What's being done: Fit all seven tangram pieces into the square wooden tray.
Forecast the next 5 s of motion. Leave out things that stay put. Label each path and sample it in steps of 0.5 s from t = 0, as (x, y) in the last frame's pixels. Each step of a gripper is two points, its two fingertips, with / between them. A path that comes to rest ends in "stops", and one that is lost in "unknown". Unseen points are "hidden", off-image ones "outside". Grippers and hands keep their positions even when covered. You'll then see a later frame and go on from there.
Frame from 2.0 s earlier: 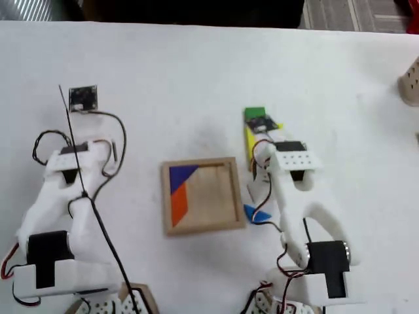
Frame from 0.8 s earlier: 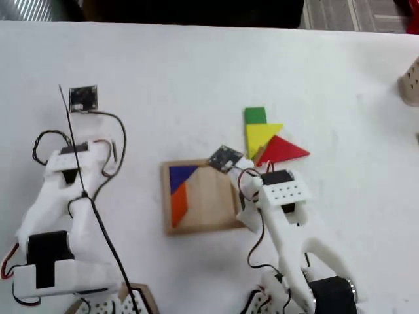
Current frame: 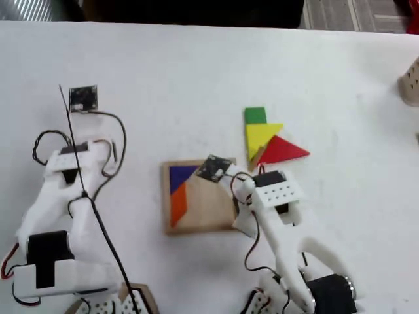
small blue triangle: hidden hidden (266, 213) hidden hidden hidden (210, 199) (210, 199) (210, 199) hidden hidden
left gripper: (103, 154)/(113, 154) (103, 154)/(113, 154) (103, 154)/(113, 154) (103, 154)/(113, 154) (103, 154)/(113, 154) (103, 154)/(113, 154) (103, 154)/(113, 154) (117, 164)/(127, 165) (172, 180)/(182, 186) (197, 188)/(207, 195) (212, 192)/(222, 200)
right gripper: (249, 233)/(260, 217) (254, 227)/(264, 214) (259, 220)/(268, 210) (243, 216)/(252, 207) (215, 213)/(223, 203) (207, 212)/(217, 200) (237, 209)/(248, 198) (275, 207)/(287, 207) (304, 216)/(316, 220) (310, 219)/(321, 223) (310, 219)/(321, 224)

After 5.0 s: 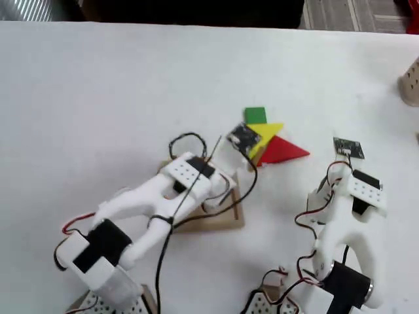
small blue triangle: hidden hidden (209, 181) (216, 182) (216, 182) hidden hidden hidden hidden hidden (213, 168)
left gripper: (212, 192)/(222, 200) (208, 187)/(218, 195) (200, 179)/(208, 186) (206, 178)/(214, 185) (211, 185)/(220, 193) (225, 190)/(233, 198) (228, 179)/(237, 187) (225, 175)/(233, 183) (215, 174)/(224, 182) (204, 175)/(213, 182) (204, 169)/(213, 175)

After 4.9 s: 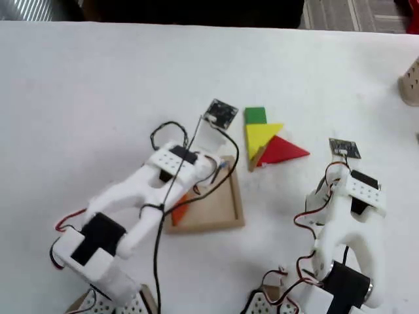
left gripper: (204, 169)/(213, 175) (197, 168)/(207, 173) (181, 166)/(191, 171) (130, 160)/(141, 162) (104, 164)/(114, 163) (106, 168)/(116, 168) (106, 162)/(116, 163) (106, 158)/(116, 159) (107, 159)/(117, 161) (117, 165)/(127, 168) (121, 168)/(131, 171)
right gripper: (308, 220)/(319, 224) (308, 220)/(319, 224) (308, 220)/(319, 224) (304, 219)/(315, 223) (300, 220)/(312, 223) (297, 225)/(310, 228) (295, 222)/(308, 225) (295, 220)/(307, 223) (300, 222)/(312, 225) stops

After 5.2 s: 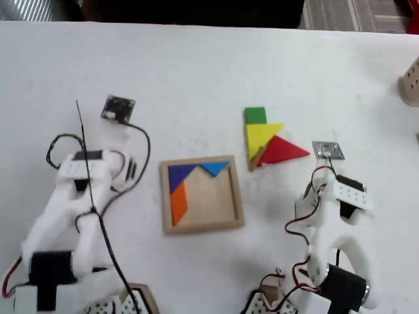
small brown triangle: (257, 158) (257, 158) (257, 158) (257, 158) (257, 158) (257, 158) (257, 158) (257, 158) (256, 159) (254, 164) (254, 172)
left gripper: (122, 168)/(132, 171) (119, 169)/(129, 172) (117, 170)/(127, 173) (115, 170)/(125, 173) stops
right gripper: (298, 221)/(310, 224) (298, 221)/(310, 224) (298, 221)/(310, 224) (298, 221)/(310, 224) (298, 221)/(310, 224) (293, 207)/(305, 209) (274, 183)/(288, 183) (252, 165)/(268, 166) (249, 162)/(263, 163) (250, 165)/(259, 165) (233, 184)/(242, 182)

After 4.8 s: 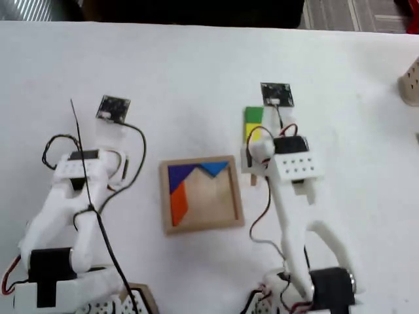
small brown triangle: (254, 172) hidden hidden hidden hidden (212, 206) hidden hidden hidden (206, 204) (204, 204)
right gripper: (249, 172)/(259, 171) (209, 203)/(218, 198) (203, 210)/(211, 204) (212, 213)/(222, 206) (222, 216)/(233, 209) (223, 220)/(235, 212) (213, 227)/(223, 218) (202, 234)/(212, 225) (198, 230)/(207, 221) (203, 220)/(212, 211) (205, 216)/(214, 206)

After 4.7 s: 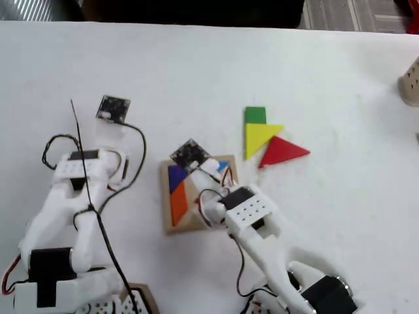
right gripper: (206, 217)/(215, 207) (205, 215)/(214, 206) (204, 213)/(213, 204) (199, 222)/(208, 213) (195, 230)/(204, 221) (191, 223)/(199, 214) (187, 217)/(196, 208) (193, 212)/(203, 203) (208, 206)/(218, 199) (205, 210)/(215, 203) (194, 213)/(204, 205)

